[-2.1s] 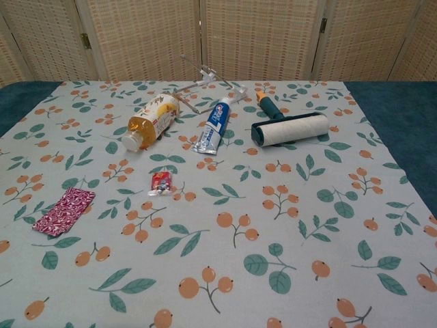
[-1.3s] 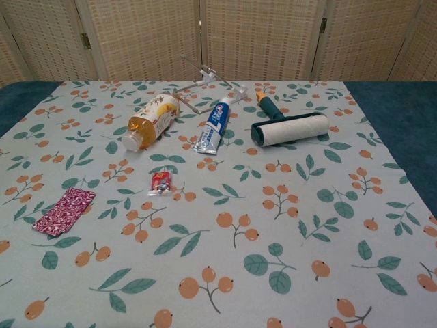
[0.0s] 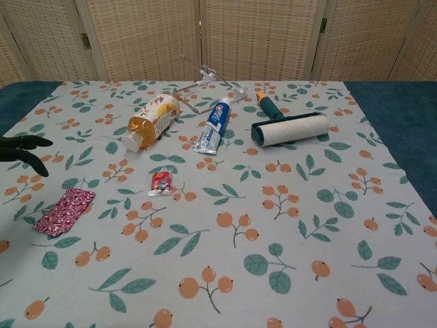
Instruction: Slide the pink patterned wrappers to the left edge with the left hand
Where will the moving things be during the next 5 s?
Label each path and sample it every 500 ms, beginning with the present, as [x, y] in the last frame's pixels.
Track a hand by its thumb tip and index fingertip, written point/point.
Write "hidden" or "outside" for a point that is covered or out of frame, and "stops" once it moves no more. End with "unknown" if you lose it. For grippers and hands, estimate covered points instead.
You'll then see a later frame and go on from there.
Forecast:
pink patterned wrapper: [63, 211] [63, 211] [63, 211] [57, 210] [49, 209] [45, 209] [40, 209] [29, 207] [17, 205] [10, 204] [8, 204]
pink patterned wrapper: [66, 211] [66, 211] [66, 211] [66, 210] [66, 210] [66, 210] [62, 209] [52, 208] [44, 207] stops
left robot hand: [0, 178]/[46, 175] [22, 187]/[66, 196] [38, 196]/[77, 204] [37, 199]/[73, 207] [17, 193]/[52, 201] [16, 193]/[50, 200] [34, 201]/[68, 208] [19, 201]/[53, 208] [3, 201]/[35, 207] [0, 199]/[22, 204] [0, 199]/[6, 202]

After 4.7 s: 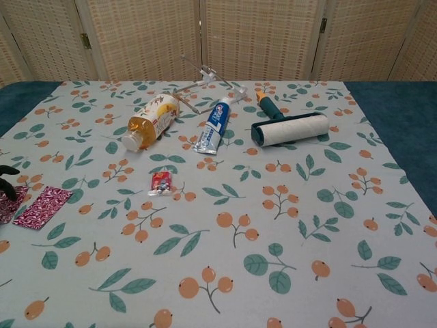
left robot hand: [0, 196]/[15, 200] [0, 201]/[1, 204] outside [0, 199]/[9, 203] [0, 202]/[3, 207] outside outside outside [32, 221]/[59, 180] [30, 225]/[59, 181] [22, 229]/[59, 182]

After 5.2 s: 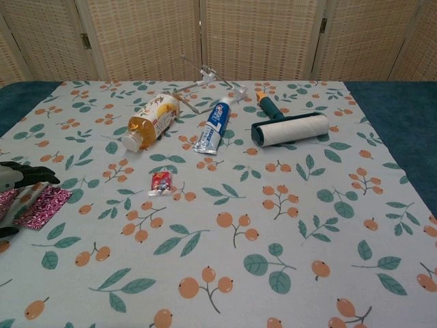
pink patterned wrapper: [43, 207] [45, 206] [41, 205] [15, 195] hidden hidden hidden hidden hidden hidden hidden
left robot hand: [18, 230]/[58, 182] [21, 226]/[61, 185] [15, 224]/[55, 184] [0, 211]/[28, 173] outside outside outside outside outside [0, 222]/[16, 178] [0, 225]/[11, 182]

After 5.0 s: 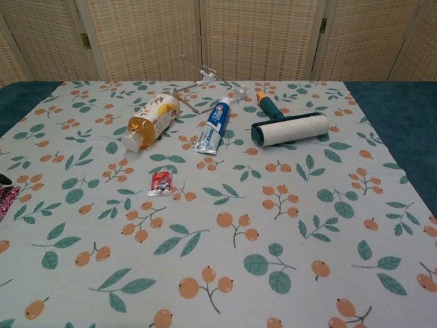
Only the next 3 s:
pink patterned wrapper: [4, 202] [4, 202] [3, 201] [1, 187] [3, 191] hidden hidden
left robot hand: [0, 225]/[11, 182] [0, 224]/[12, 182] [0, 221]/[8, 188] outside [0, 211]/[5, 178] outside outside

